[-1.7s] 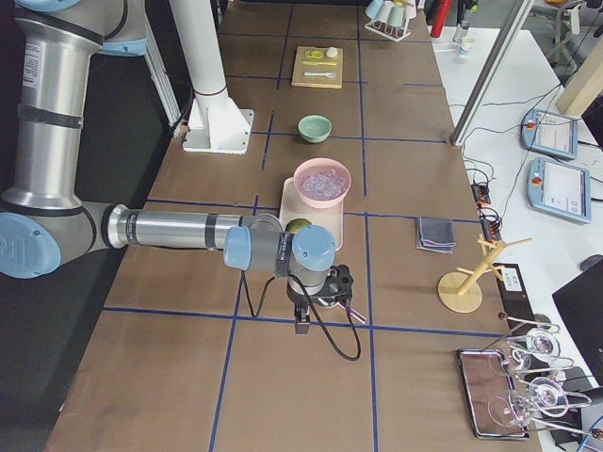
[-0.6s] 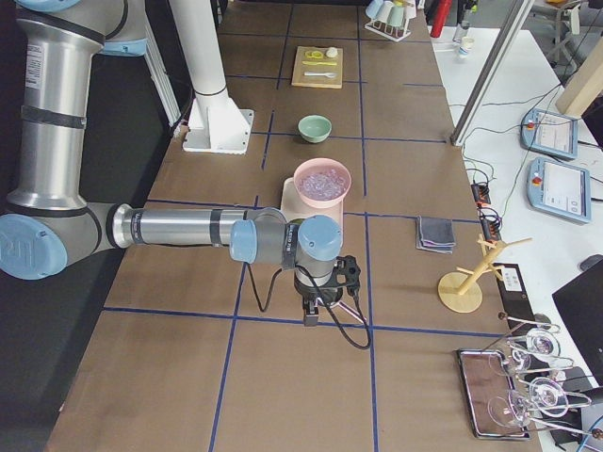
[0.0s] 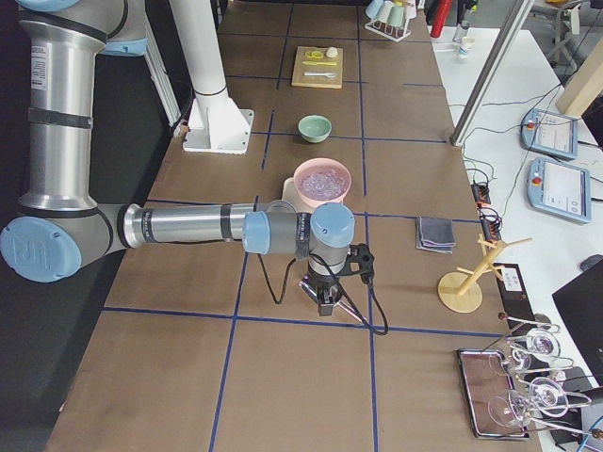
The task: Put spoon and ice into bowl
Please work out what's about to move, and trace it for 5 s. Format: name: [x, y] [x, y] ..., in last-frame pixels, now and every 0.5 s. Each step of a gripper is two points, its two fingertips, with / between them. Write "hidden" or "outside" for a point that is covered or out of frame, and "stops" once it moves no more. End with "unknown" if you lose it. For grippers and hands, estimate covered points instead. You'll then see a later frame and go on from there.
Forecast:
white plastic spoon: [320, 74] [320, 74] [320, 74] [320, 74] [320, 74] [320, 74] [321, 74] [323, 74] [324, 73] [329, 80] [324, 94]
robot's left gripper: outside/[336, 0] outside/[342, 5] [338, 24]/[337, 32] [326, 52]/[325, 62] [320, 63]/[319, 73] [317, 69]/[315, 79] [316, 70]/[314, 79] [315, 75]/[315, 77] [317, 73]/[317, 75] [325, 81]/[324, 82] [318, 97]/[317, 98]
robot's right gripper: [318, 277]/[322, 309] [327, 283]/[334, 315] [329, 282]/[337, 314] [330, 280]/[338, 312] stops

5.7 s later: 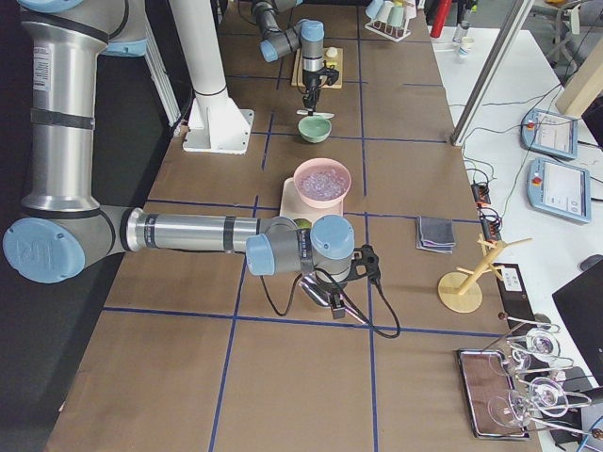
white plastic spoon: [316, 114] [311, 119] [306, 124] [306, 124] [306, 124] [306, 124] [306, 124] [306, 124] hidden hidden hidden
robot's left gripper: [311, 116]/[309, 117] [309, 120]/[306, 124] [314, 112]/[306, 121] [330, 80]/[321, 91] [348, 35]/[340, 44] [338, 5]/[335, 15] outside outside outside stops
robot's right gripper: [328, 279]/[336, 310] [327, 280]/[335, 311] [327, 280]/[335, 312] [329, 277]/[336, 308] [339, 259]/[346, 289] [344, 226]/[351, 254] [349, 190]/[354, 216] [342, 157]/[345, 179] [331, 155]/[325, 175] [321, 170]/[314, 187] [319, 178]/[313, 193]

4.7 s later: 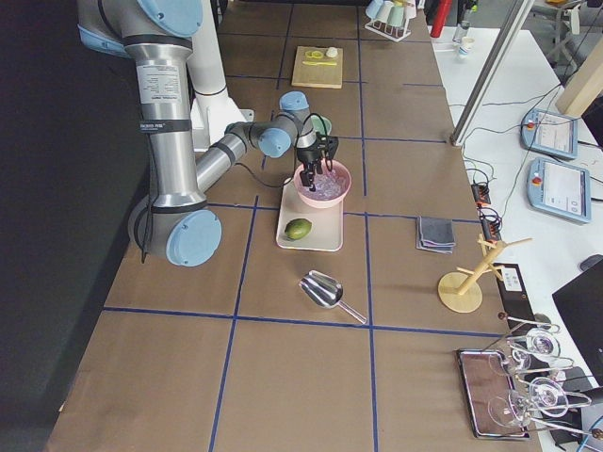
clear ice cube: [318, 187] [318, 187] [318, 187] [318, 187] [319, 187] [320, 178] [322, 153] [321, 140] [318, 137] [316, 134] [315, 133]
robot's right gripper: [319, 175]/[313, 191] [318, 179]/[312, 193] [320, 180]/[315, 193] [322, 179]/[318, 192] [322, 180]/[318, 191] [322, 182]/[320, 187] [325, 158]/[324, 163] [320, 123]/[319, 128] [322, 122]/[320, 127] [318, 129]/[316, 133] [319, 119]/[314, 131]

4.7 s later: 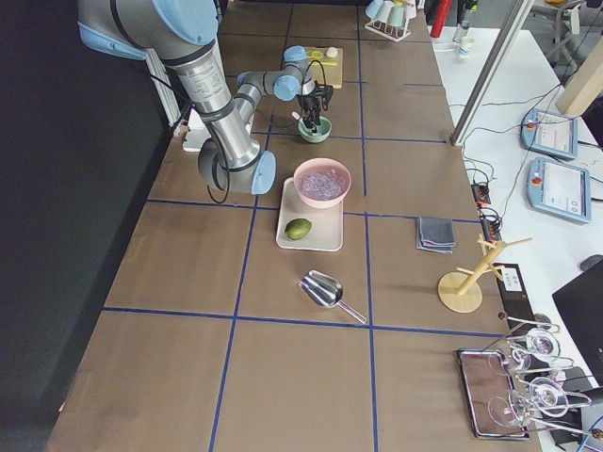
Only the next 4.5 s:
robot's right gripper: [318, 126]/[315, 133] [325, 114]/[320, 128] [346, 110]/[344, 126] [368, 134]/[372, 152] [365, 190]/[376, 212] [330, 259]/[335, 289] [309, 277]/[312, 310] stops

